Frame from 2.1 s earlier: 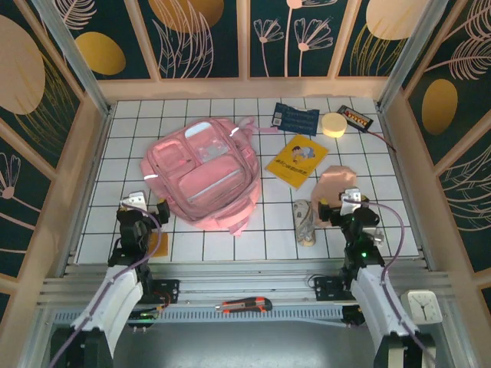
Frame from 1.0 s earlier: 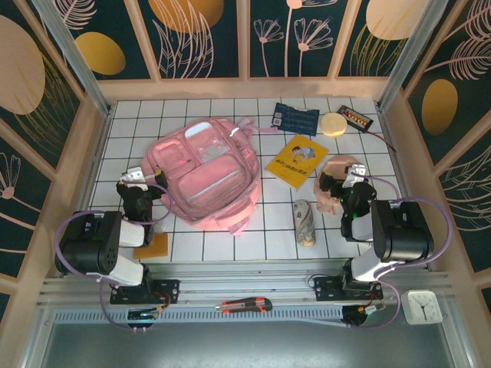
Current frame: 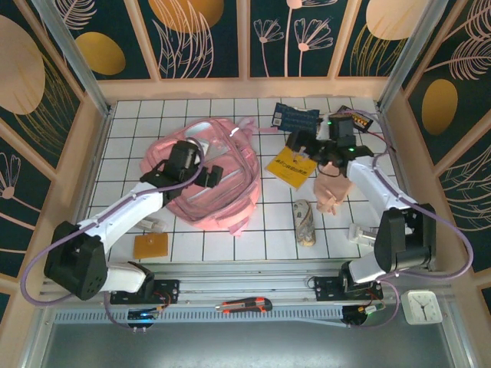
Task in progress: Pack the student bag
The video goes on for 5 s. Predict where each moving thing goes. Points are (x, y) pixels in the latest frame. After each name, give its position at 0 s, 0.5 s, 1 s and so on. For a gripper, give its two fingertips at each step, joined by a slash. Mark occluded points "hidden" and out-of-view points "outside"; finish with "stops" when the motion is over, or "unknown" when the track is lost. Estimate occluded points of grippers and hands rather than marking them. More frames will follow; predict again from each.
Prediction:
robot's left gripper: (189, 161)/(216, 169) (208, 174)/(229, 188) (219, 173)/(237, 187) (221, 176)/(240, 189) (227, 181)/(238, 189) (231, 178)/(231, 178) (220, 155)/(220, 155) (204, 167)/(204, 167) (201, 160)/(201, 160) stops
robot's right gripper: (289, 142)/(307, 151) (255, 159)/(274, 168) (253, 157)/(272, 167) (253, 158)/(271, 168) (254, 164)/(273, 173) (257, 158)/(274, 167) (254, 157)/(265, 163) (244, 173)/(256, 177) (258, 164)/(266, 166) (260, 179)/(264, 169) (260, 175)/(265, 164)

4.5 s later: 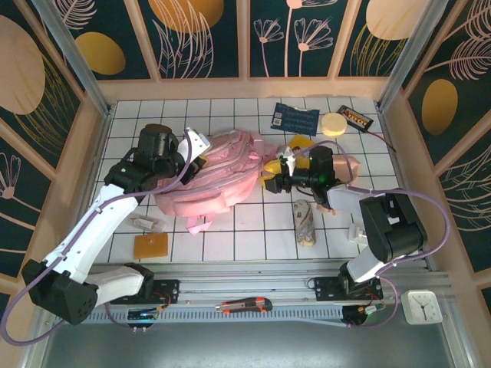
pink backpack: (207, 172) (205, 173) (203, 175) (203, 175) (204, 176) (206, 177) (211, 177) (215, 175) (217, 171) stops
robot's left gripper: (203, 156)/(203, 156) (202, 157)/(202, 157) (200, 161)/(200, 161) (199, 163)/(199, 163) (192, 162)/(192, 162) (196, 159)/(196, 159) (201, 162)/(201, 162) (202, 161)/(202, 161) (199, 156)/(199, 156) (194, 154)/(194, 154) (191, 153)/(191, 153)
robot's right gripper: (260, 179)/(264, 168) (260, 175)/(265, 164) (257, 173)/(261, 165) (258, 168)/(259, 167) (262, 173)/(263, 172) (264, 180)/(265, 180) (264, 181)/(264, 181) (262, 182)/(262, 182) (260, 179)/(260, 178) (259, 179)/(259, 179) (264, 174)/(264, 174)

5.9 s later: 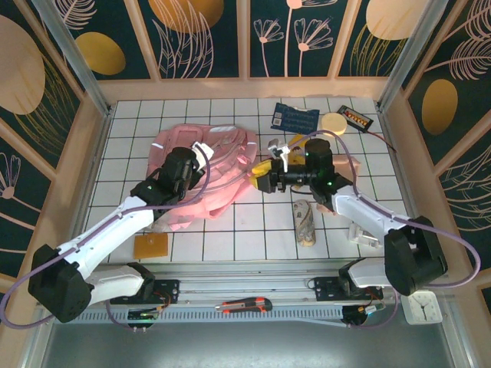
robot's left gripper: (188, 157)/(189, 157) (187, 160)/(187, 160) (188, 160)/(188, 160) (188, 160)/(188, 160) (188, 160)/(188, 160) (187, 160)/(187, 160) (187, 159)/(187, 159) (187, 160)/(187, 160) (186, 159)/(186, 159) (187, 156)/(187, 156) (200, 154)/(200, 154)
robot's right gripper: (250, 179)/(252, 172) (253, 194)/(259, 182) (244, 187)/(251, 173) (244, 179)/(247, 173) (244, 180)/(247, 172) (248, 187)/(253, 175) (242, 187)/(247, 174) (242, 180)/(244, 176) (244, 180)/(244, 179) (245, 184)/(245, 183) (235, 189)/(236, 188)

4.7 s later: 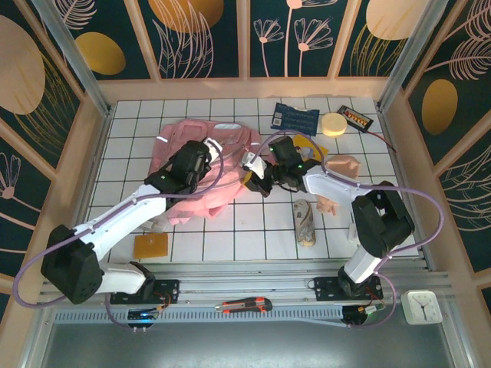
pink backpack: (203, 168) (208, 163) (211, 160) (214, 158) (213, 157) (211, 155) (210, 155) (210, 157) (218, 153) (233, 141) (241, 139)
robot's left gripper: (192, 152)/(192, 152) (203, 153)/(203, 153) (215, 153)/(215, 153) (217, 152)/(217, 152) (216, 150)/(216, 150) (215, 137)/(215, 137) (212, 133)/(212, 133) (215, 136)/(215, 136) (223, 130)/(223, 130) (242, 113)/(242, 113) (247, 107)/(247, 107)
robot's right gripper: (244, 184)/(244, 183) (236, 188)/(237, 188) (233, 188)/(233, 188) (226, 187)/(227, 187) (240, 170)/(240, 170) (242, 158)/(243, 158) (251, 159)/(251, 160) (234, 178)/(235, 178) (222, 176)/(223, 176) (220, 163)/(221, 163) (204, 171)/(215, 174)

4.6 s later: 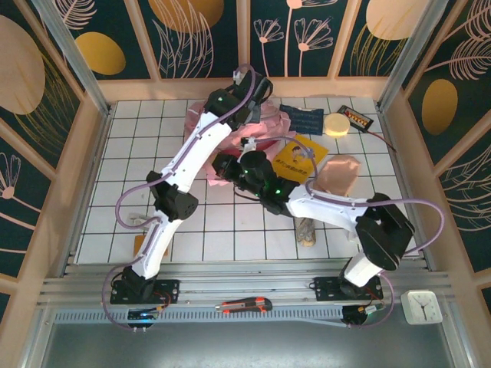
pink backpack: (236, 138) (242, 139) (235, 147) (233, 151) (230, 154) (220, 154) (215, 154) (213, 154) (213, 153) (210, 151) (208, 148)
robot's left gripper: (243, 110)/(243, 110) (245, 108)/(245, 108) (242, 114)/(242, 114) (241, 121)/(241, 121) (178, 154)/(208, 159) (196, 180)/(217, 177) (195, 172)/(211, 172) (204, 168)/(205, 168) (191, 173)/(192, 173) (192, 158)/(206, 159) (194, 158)/(206, 159)
robot's right gripper: (213, 160)/(214, 160) (215, 167)/(226, 170) (268, 145)/(283, 152) (256, 140)/(266, 145) (245, 150)/(246, 150) (221, 141)/(222, 141) (209, 139)/(210, 139) (206, 141)/(207, 141) (212, 136)/(213, 137) (204, 126)/(204, 126) (198, 124)/(198, 125)

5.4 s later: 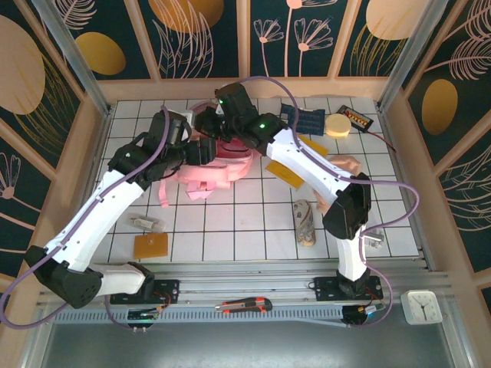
pink backpack: (206, 146) (205, 148) (205, 150) (207, 150) (210, 148) (214, 146) (216, 149) (216, 146) (218, 152) stops
robot's left gripper: (187, 146)/(210, 146) (188, 145)/(201, 146) (181, 155)/(192, 156) (187, 160)/(198, 161) (173, 149)/(198, 151) (181, 143)/(205, 149) (191, 135)/(215, 146) (211, 138)/(211, 139) (220, 153)/(220, 153) (217, 150)/(217, 150) (189, 132)/(189, 132)
robot's right gripper: (196, 125)/(196, 126) (196, 126)/(197, 126) (201, 133)/(202, 133) (210, 135)/(211, 136) (212, 125)/(213, 126) (214, 122)/(214, 123) (212, 126)/(213, 127) (227, 129)/(240, 141) (250, 166)/(266, 180) (261, 188)/(261, 188) (262, 192)/(263, 192)

